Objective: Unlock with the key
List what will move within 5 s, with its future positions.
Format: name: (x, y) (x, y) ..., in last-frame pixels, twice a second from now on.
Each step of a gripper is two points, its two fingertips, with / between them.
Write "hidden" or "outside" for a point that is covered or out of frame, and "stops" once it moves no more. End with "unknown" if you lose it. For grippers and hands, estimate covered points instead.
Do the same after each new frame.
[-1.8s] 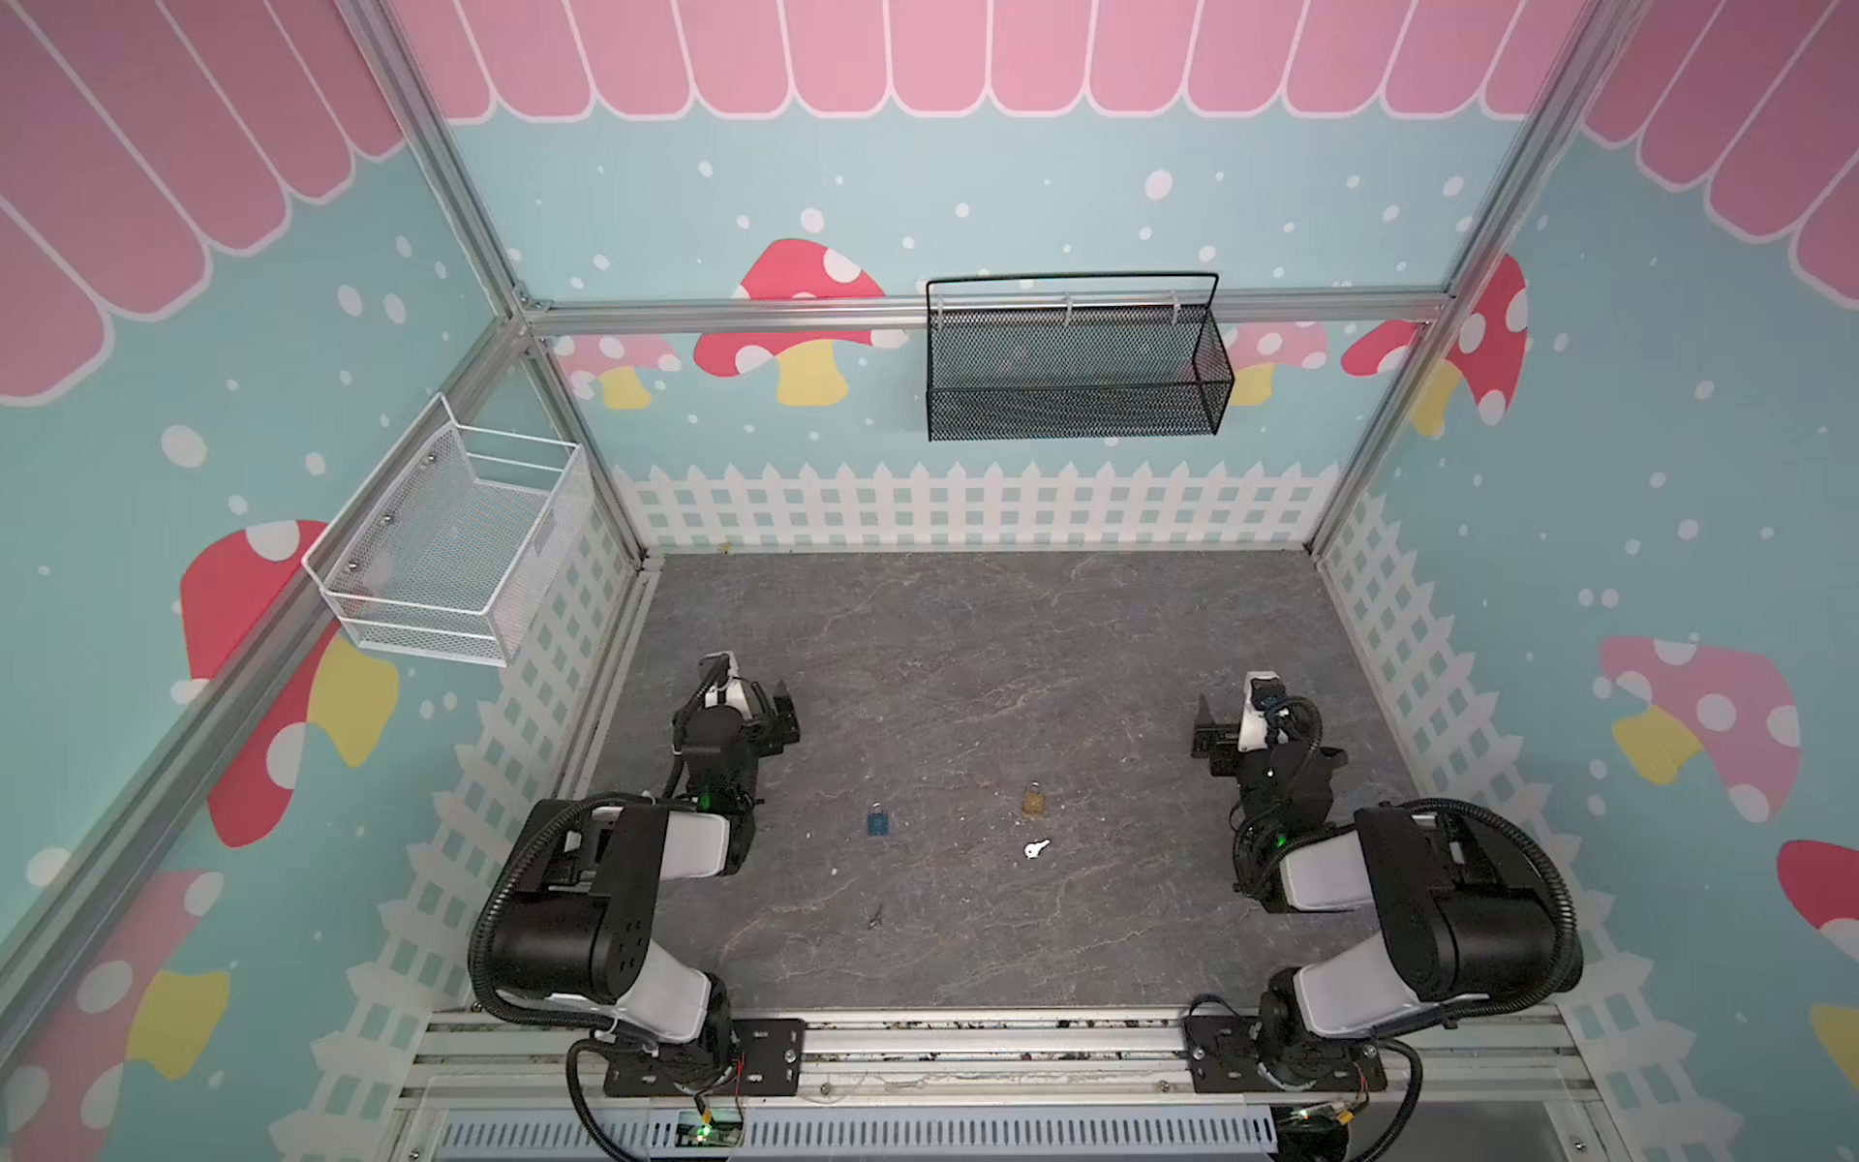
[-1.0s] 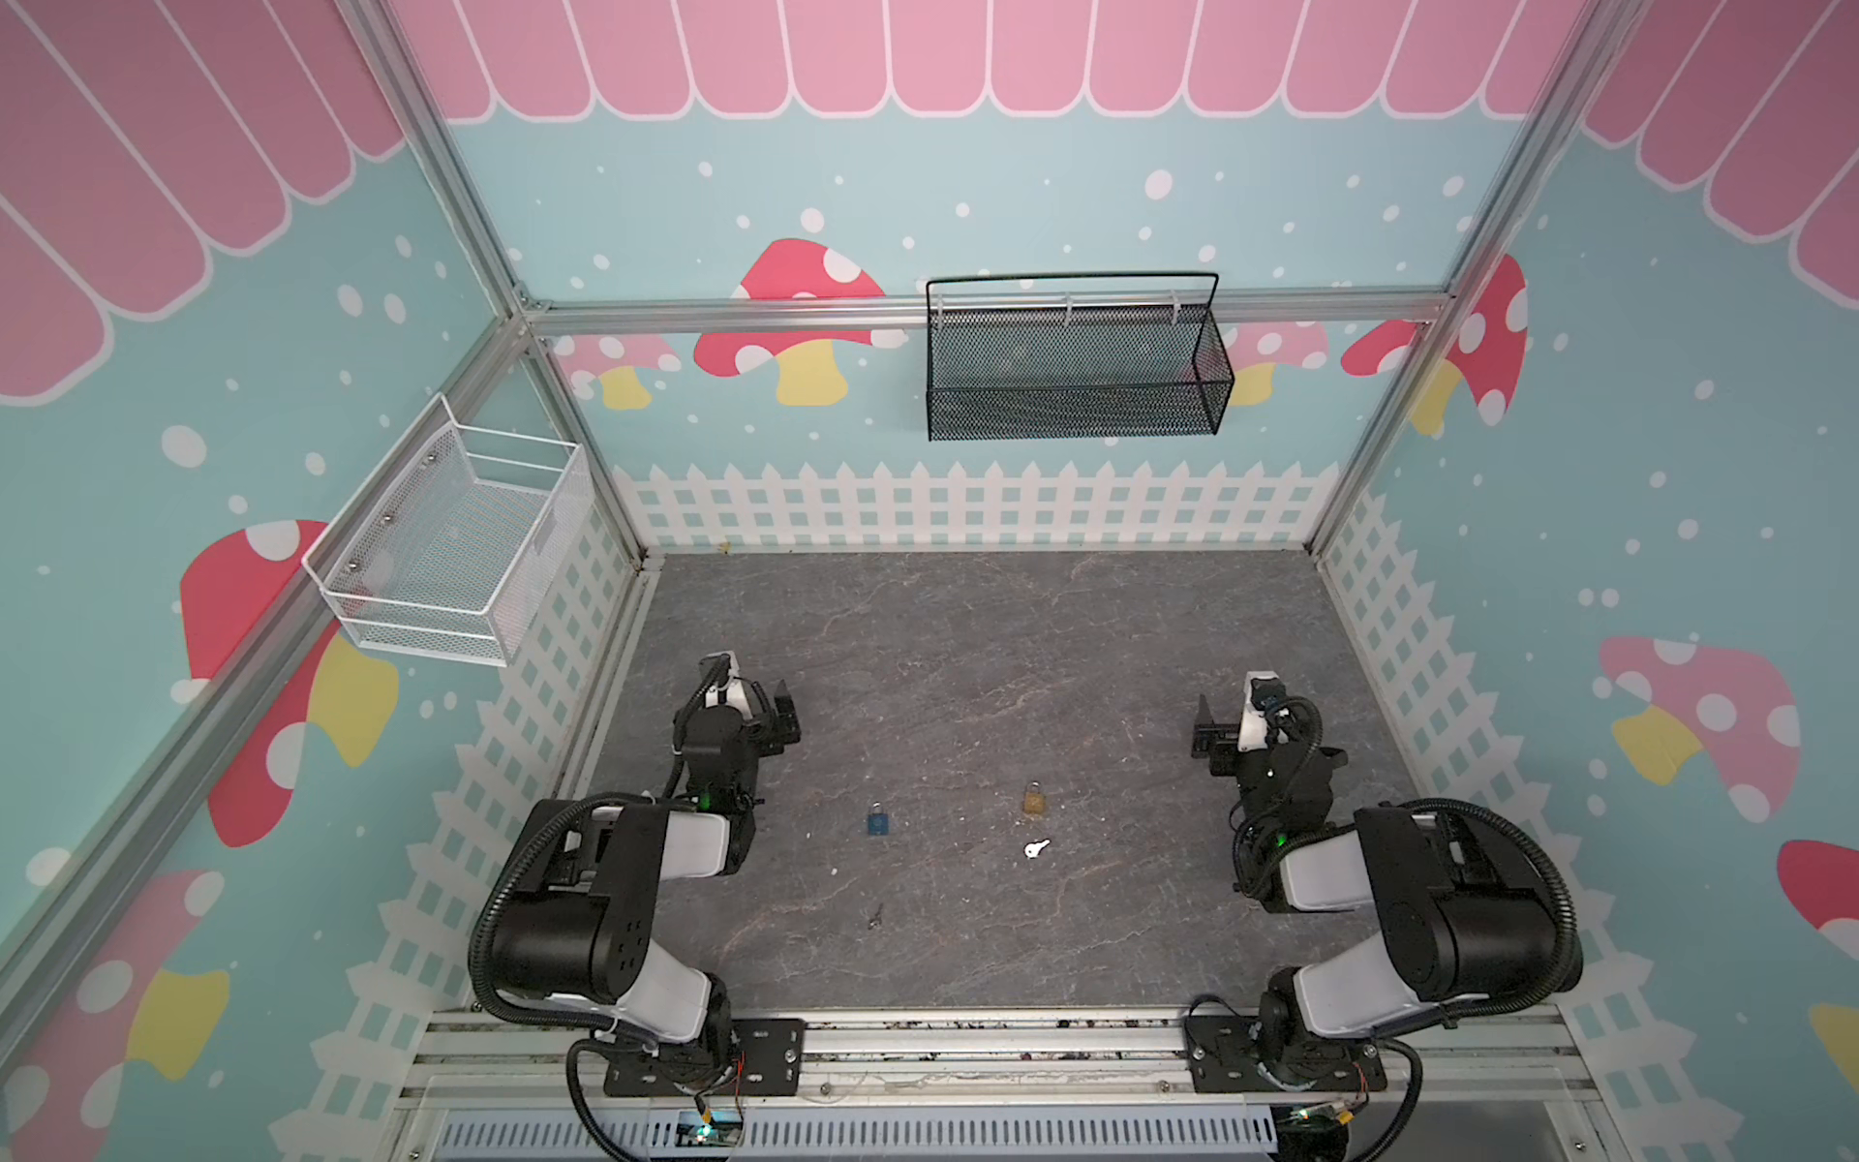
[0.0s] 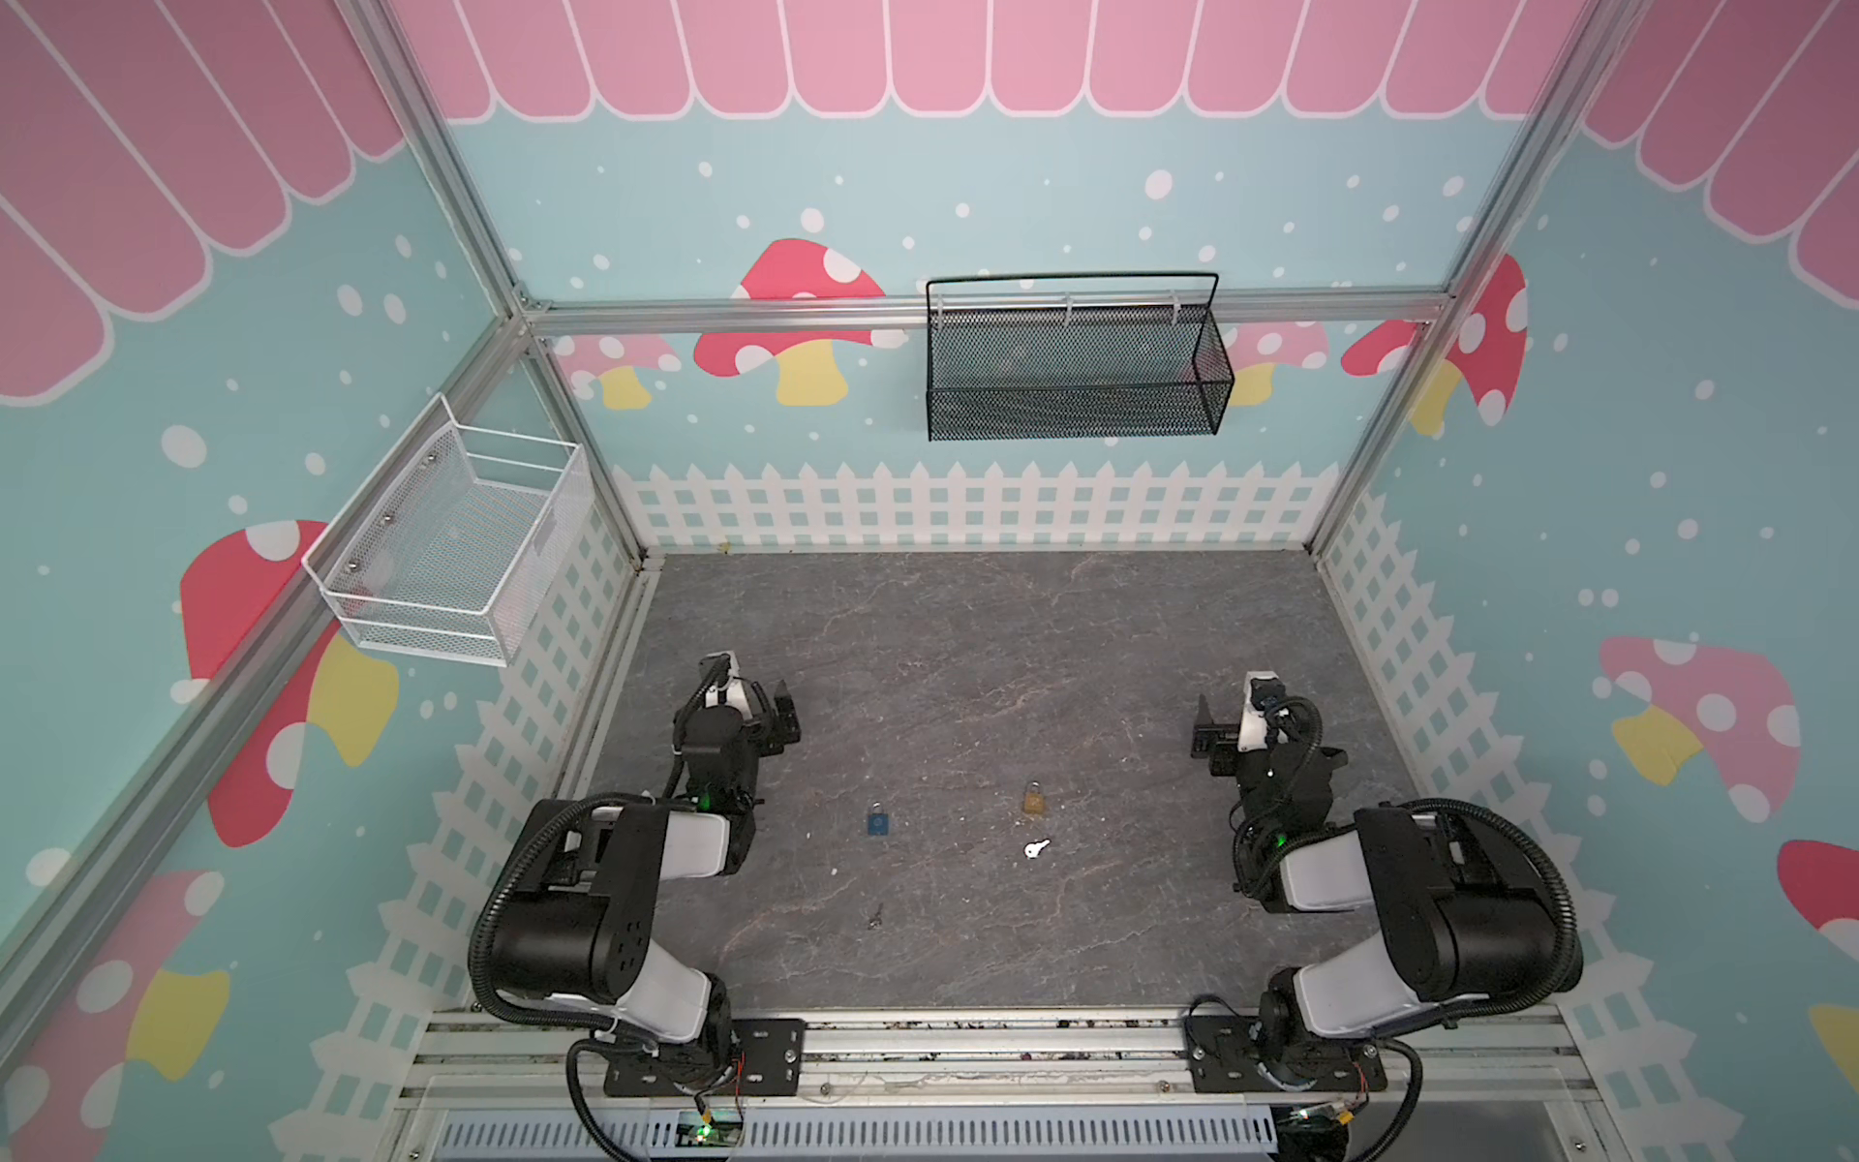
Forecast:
robot's left gripper: (712, 695)/(782, 685) (691, 677)/(765, 663) (679, 681)/(736, 641) (748, 701)/(805, 668) (856, 750)/(920, 737) (884, 784)/(949, 775) (885, 789)/(950, 778) (877, 795)/(944, 782) (865, 792)/(932, 777) (869, 798)/(936, 784) (878, 800)/(944, 786)
robot's right gripper: (1209, 695)/(1282, 699) (1226, 670)/(1303, 677) (1230, 652)/(1294, 677) (1168, 673)/(1223, 694) (1068, 760)/(1128, 766) (1032, 827)/(1094, 830) (1008, 841)/(1067, 842) (993, 854)/(1048, 851) (954, 848)/(1005, 834) (1007, 846)/(1039, 839) (1014, 858)/(1041, 851)

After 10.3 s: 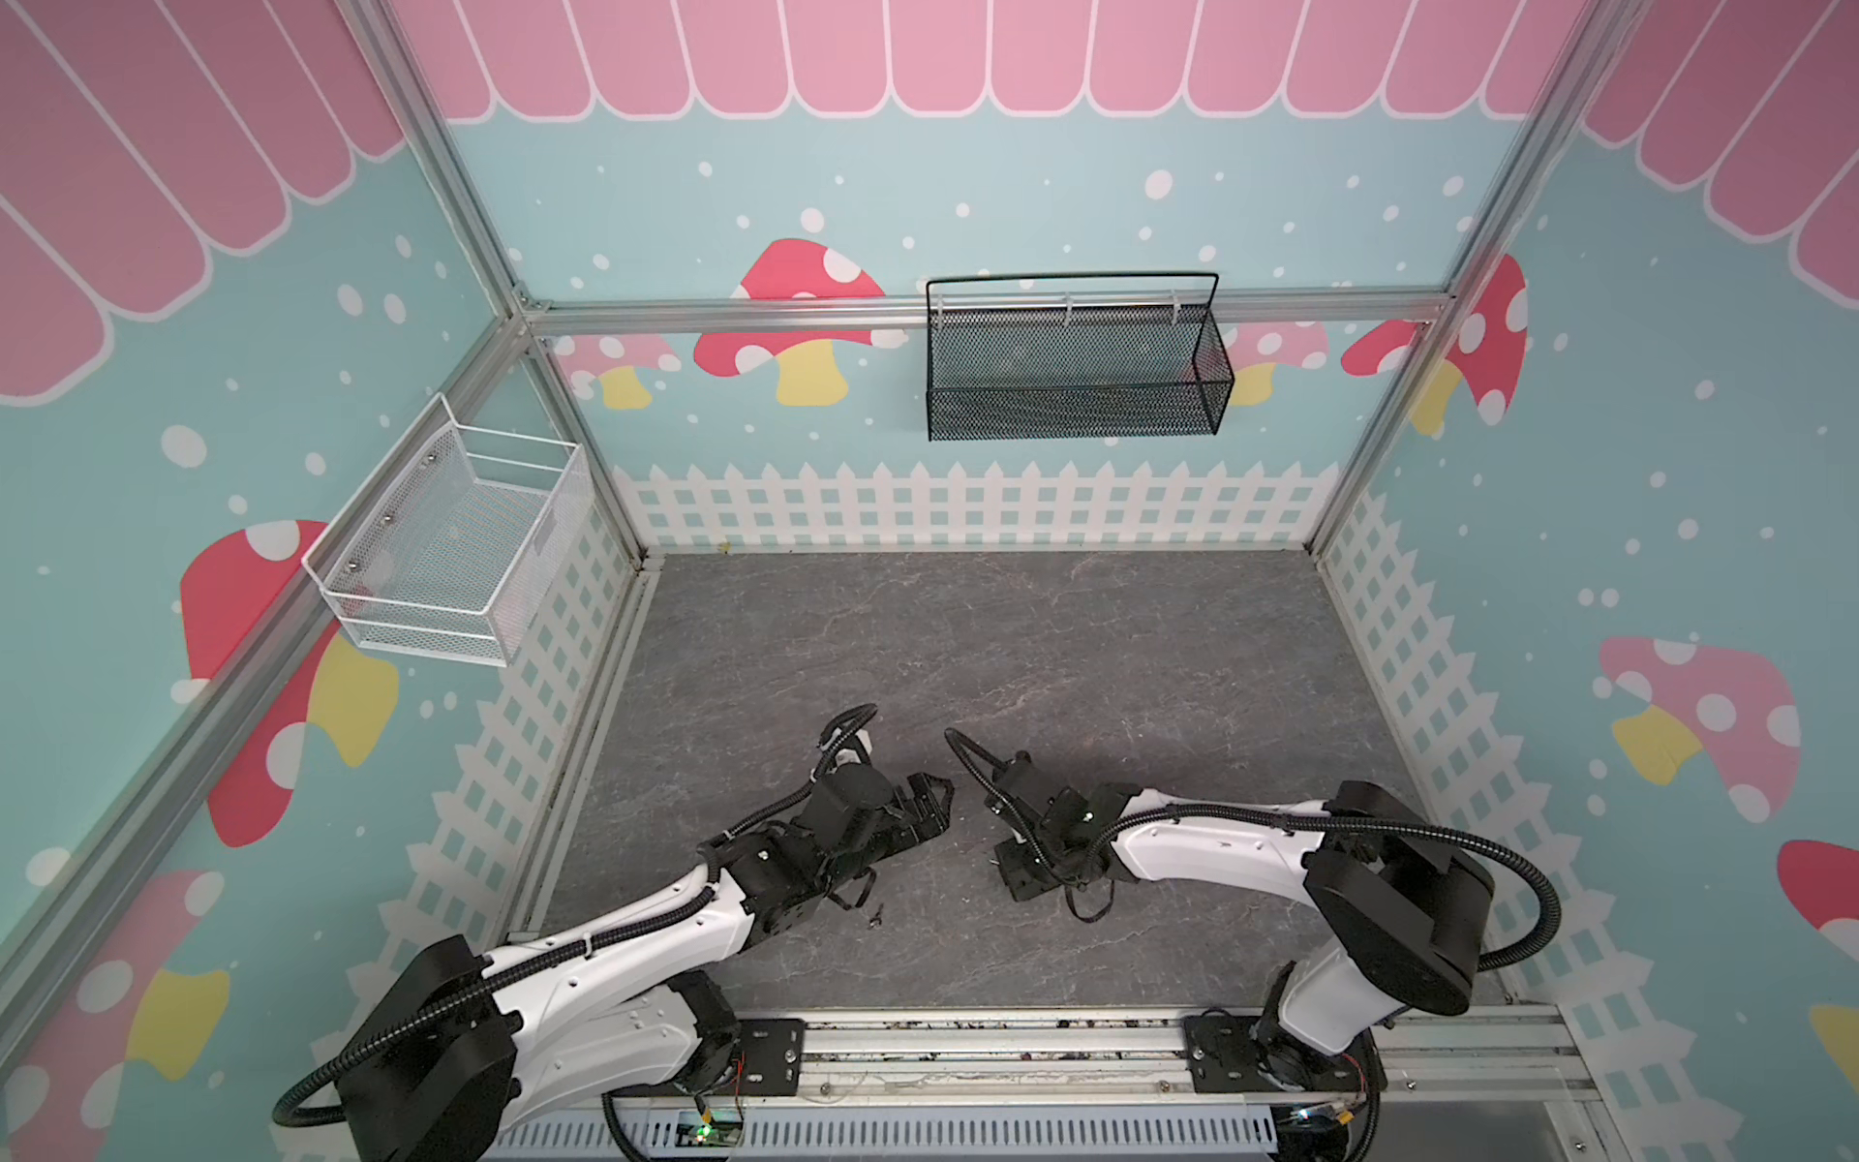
small silver key: hidden hidden hidden (1002, 762) (1002, 755) (1002, 752) (1002, 752) (1002, 752) (1000, 741) (996, 729) (1017, 706)
robot's left gripper: (891, 814)/(950, 789) (891, 814)/(950, 789) (902, 800)/(956, 776) (964, 750)/(999, 738) (994, 729)/(1010, 726) (1006, 721)/(1009, 721) (1005, 723)/(1008, 722) (1005, 727)/(1008, 727) (1006, 727)/(1007, 727) (997, 711)/(997, 711) (1019, 688)/(1020, 689)
robot's right gripper: (1006, 871)/(1016, 868) (1006, 865)/(1007, 865) (1008, 830)/(1008, 830) (1006, 773)/(1006, 773) (1003, 759)/(1003, 759) (1004, 759)/(1004, 759) (1005, 758)/(1005, 758) (1009, 758)/(1009, 758) (1006, 756)/(1013, 755) (1018, 741)/(1037, 736) (1025, 732)/(1033, 724)

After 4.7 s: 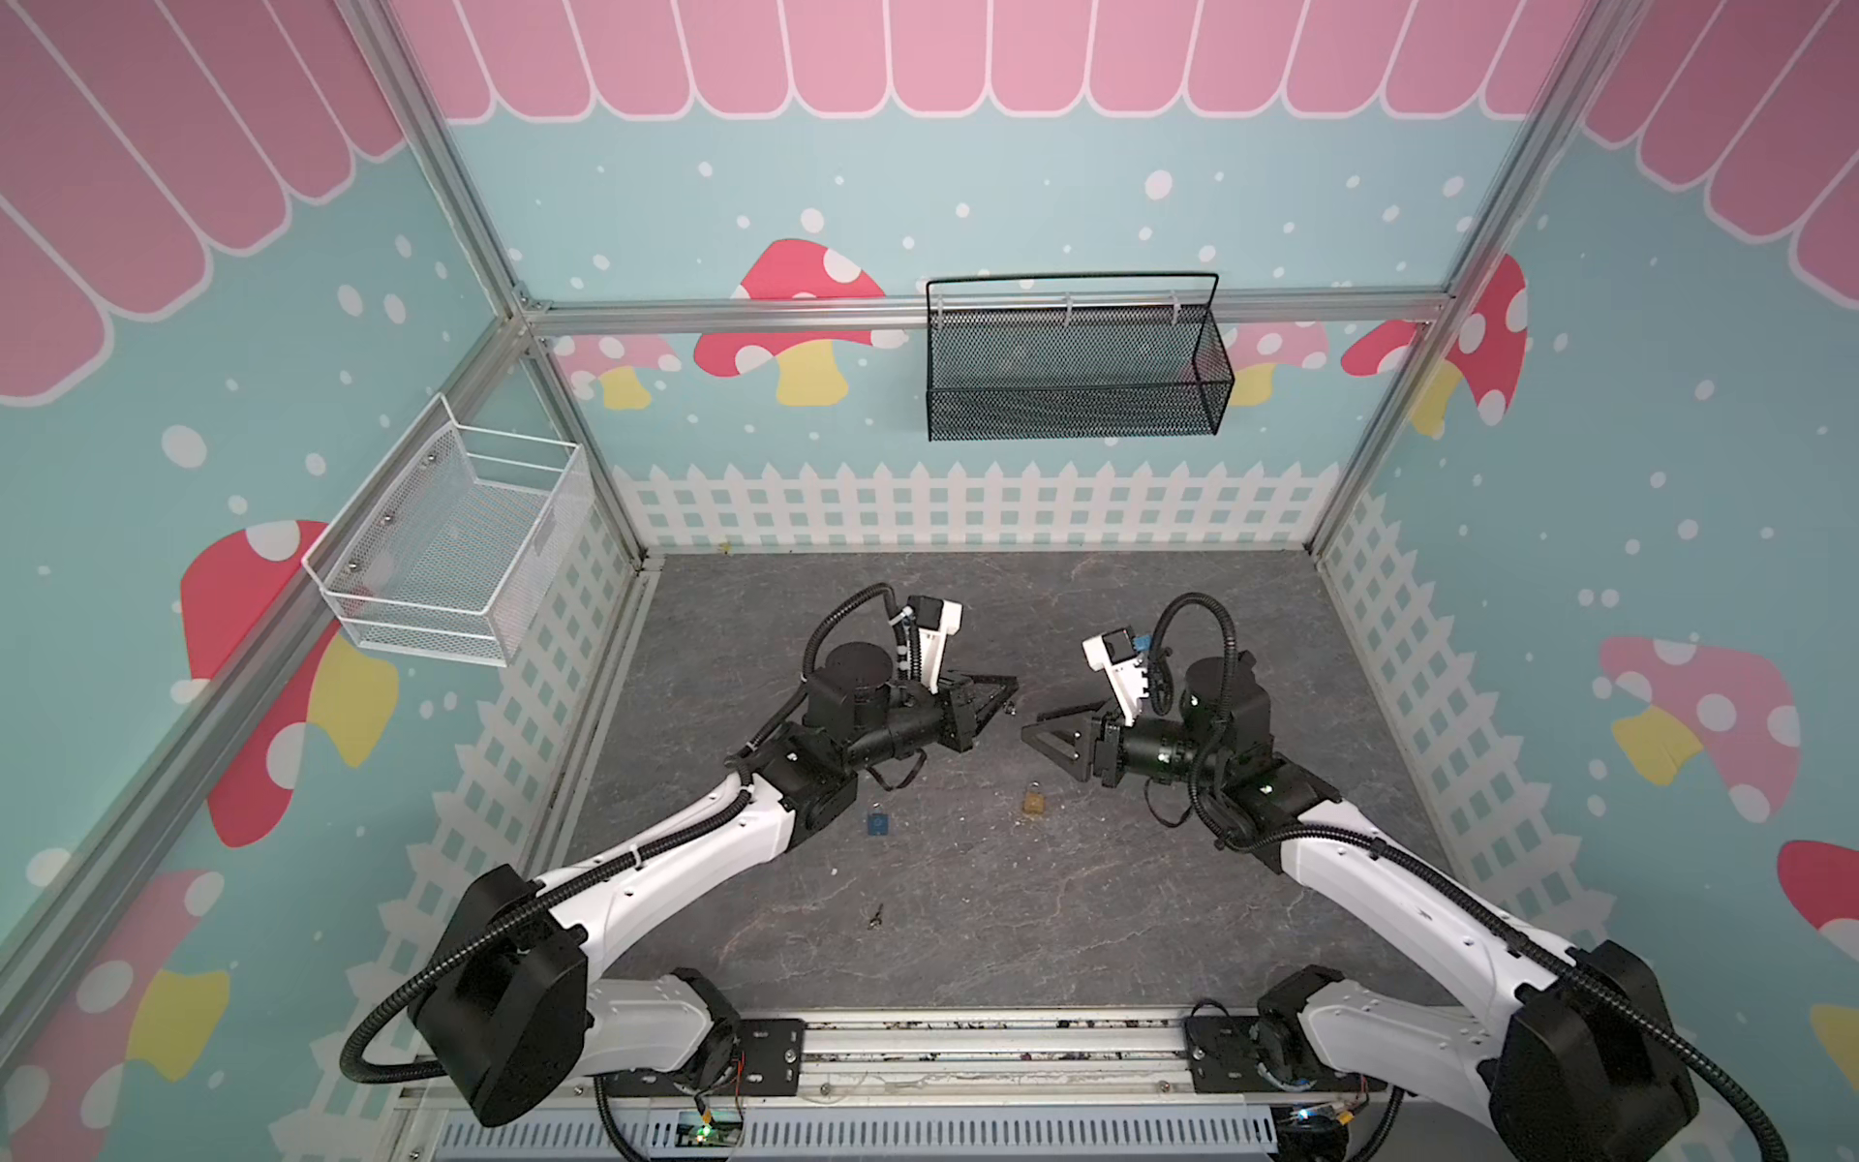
small silver key: (1014, 706) (1020, 706) (1024, 706) (1029, 706) (1031, 706) (1031, 706) (1031, 706) (1034, 703) (1042, 700) (1081, 720) hidden
robot's left gripper: (1015, 685)/(1016, 685) (1025, 687)/(1026, 688) (1031, 687)/(1031, 687) (1035, 689)/(1035, 689) (1038, 690)/(1039, 691) (1040, 690)/(1040, 690) (1039, 690)/(1040, 690) (1042, 688)/(1042, 689) (1024, 668)/(1050, 687) (999, 704)/(1053, 708) (998, 771)/(1052, 778)
robot's right gripper: (1023, 732)/(1036, 725) (1021, 726)/(1028, 719) (1020, 723)/(1024, 716) (1020, 721)/(1022, 714) (1021, 719)/(1022, 716) (1024, 716)/(1024, 715) (1024, 718)/(1025, 715) (1026, 718)/(1026, 717) (1036, 712)/(1036, 712) (1087, 728)/(1087, 728) (1115, 758)/(1115, 758)

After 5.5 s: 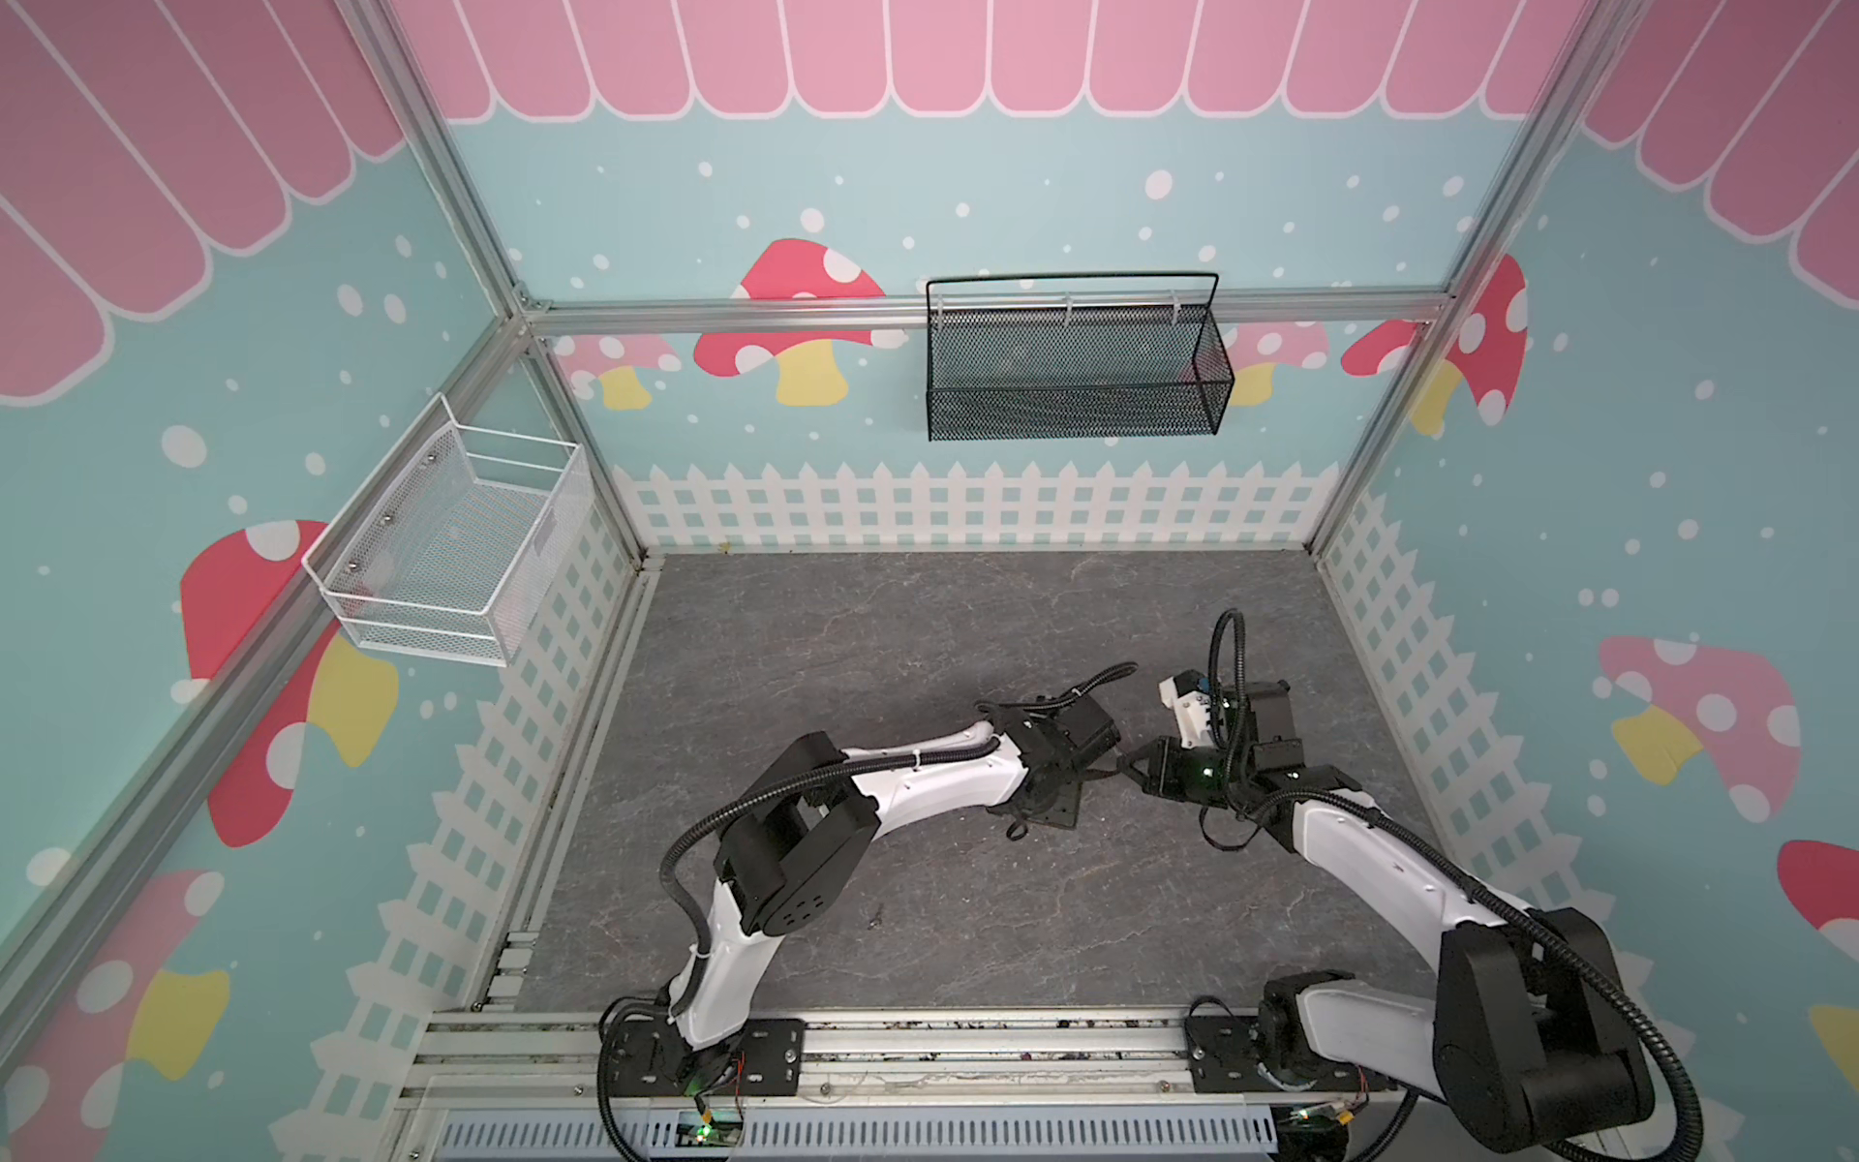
small silver key: hidden hidden hidden hidden hidden (1095, 741) (1047, 752) (1020, 744) (1004, 731) stops
robot's left gripper: (1014, 798)/(1061, 807) (1022, 797)/(1057, 804) (1022, 798)/(1049, 803) (1024, 798)/(1043, 802) (1023, 799)/(1037, 802) (1014, 740)/(1028, 738) (990, 706)/(1002, 701) stops
robot's right gripper: (1122, 761)/(1122, 761) (1122, 763)/(1122, 763) (1122, 763)/(1122, 763) (1121, 763)/(1121, 763) (1120, 763)/(1120, 763) (1113, 747)/(1113, 747) (1046, 755)/(1046, 755) (1012, 752)/(1012, 752) (1002, 732)/(1002, 732) stops

